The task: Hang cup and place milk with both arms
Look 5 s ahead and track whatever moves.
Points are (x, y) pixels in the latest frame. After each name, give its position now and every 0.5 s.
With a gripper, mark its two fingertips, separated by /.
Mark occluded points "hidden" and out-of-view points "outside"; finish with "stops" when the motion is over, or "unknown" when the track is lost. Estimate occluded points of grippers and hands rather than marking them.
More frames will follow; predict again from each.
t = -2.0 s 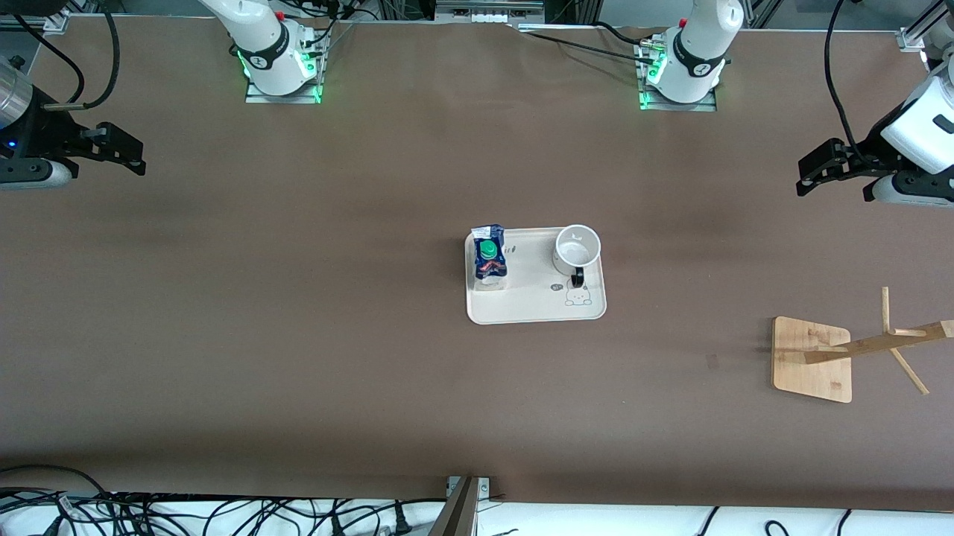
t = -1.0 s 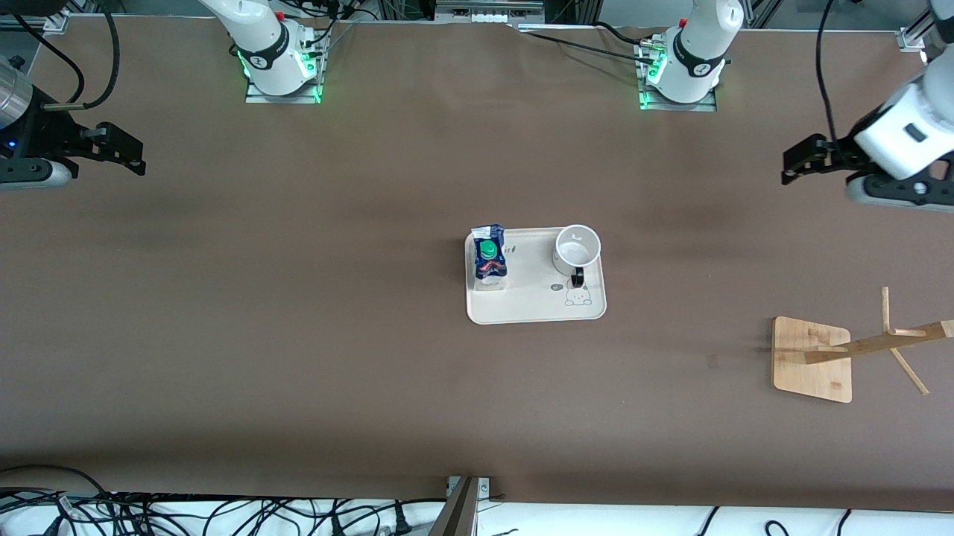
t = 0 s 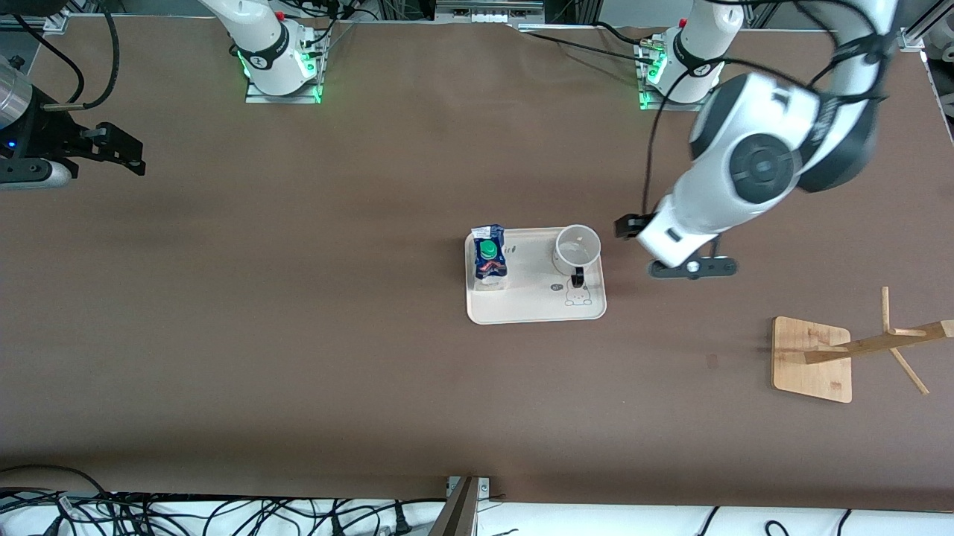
white smiley mug: (577, 252) hidden hidden hidden hidden (736, 271) (839, 284) (862, 285) (866, 299) (880, 302) (879, 307)
robot's left gripper: (623, 234)/(671, 233) (557, 236)/(601, 233) (547, 247)/(574, 244) (553, 250)/(557, 250) (586, 259)/(589, 258) (718, 264)/(722, 263) (827, 276)/(831, 276) (847, 276)/(851, 275) (853, 289)/(857, 288) (864, 293)/(868, 293) (870, 294)/(873, 294)
robot's right gripper: (79, 172)/(140, 170) (79, 172)/(140, 170) (79, 172)/(140, 170) (79, 172)/(140, 170) (78, 174)/(140, 172) (79, 175)/(142, 172) (103, 185)/(165, 178) (228, 201)/(280, 181) (347, 222)/(396, 205) (438, 236)/(484, 223) (450, 244)/(494, 232)

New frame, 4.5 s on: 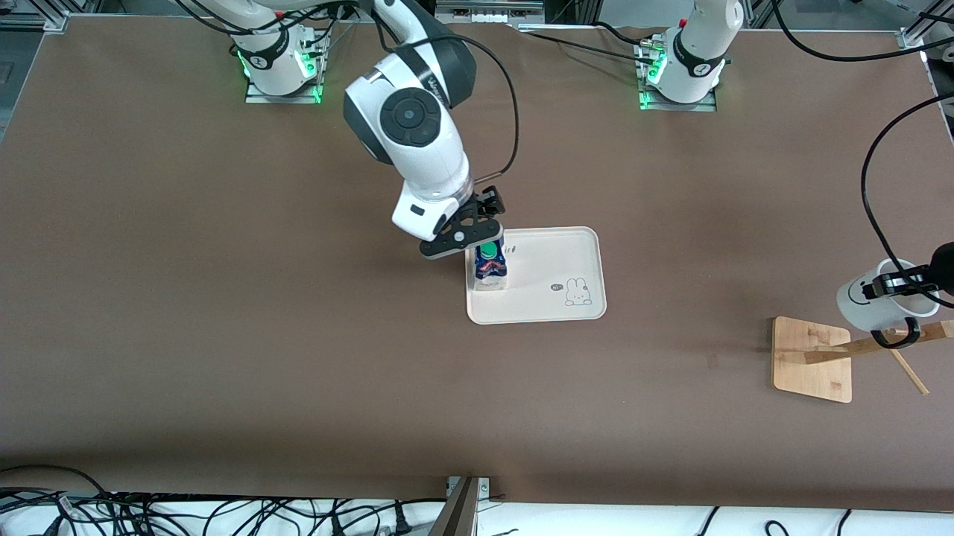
white smiley mug: (881, 302) (879, 308) (877, 313) (883, 356) (875, 342) (872, 335) (872, 331) (872, 341) stops
blue and white milk carton: (489, 256) (489, 256) (489, 256) (487, 257) (482, 260) (433, 274) (365, 293) (280, 290) (274, 267) stops
robot's left gripper: (866, 293)/(869, 292) (871, 295)/(874, 294) (879, 294)/(882, 293) (865, 295)/(898, 290) (817, 250)/(874, 255) (787, 238)/(851, 246) (797, 228)/(859, 234) (804, 213)/(864, 215) (806, 210)/(867, 212) (801, 202)/(862, 205) (804, 200)/(865, 202)
robot's right gripper: (440, 237)/(486, 223) (451, 244)/(495, 232) (463, 251)/(506, 239) (469, 256)/(500, 249) (473, 255)/(492, 250) (440, 255)/(461, 252) (350, 287)/(371, 284) (255, 289)/(277, 285) (248, 264)/(270, 261) (242, 265)/(275, 261) (228, 267)/(272, 263)

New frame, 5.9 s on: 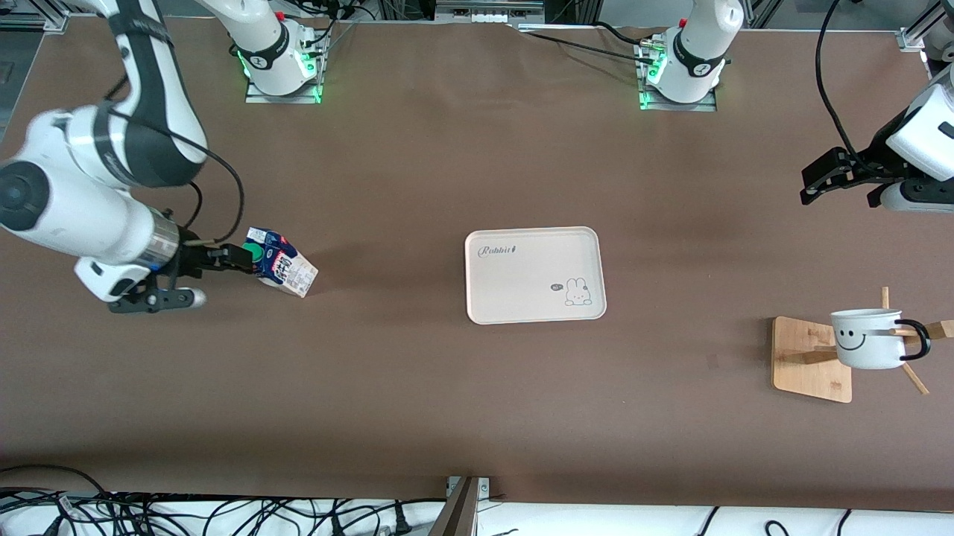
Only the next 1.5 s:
robot's right gripper: (201, 273)/(248, 269) (134, 199)/(192, 193) (106, 162)/(167, 156) (109, 168)/(170, 162)

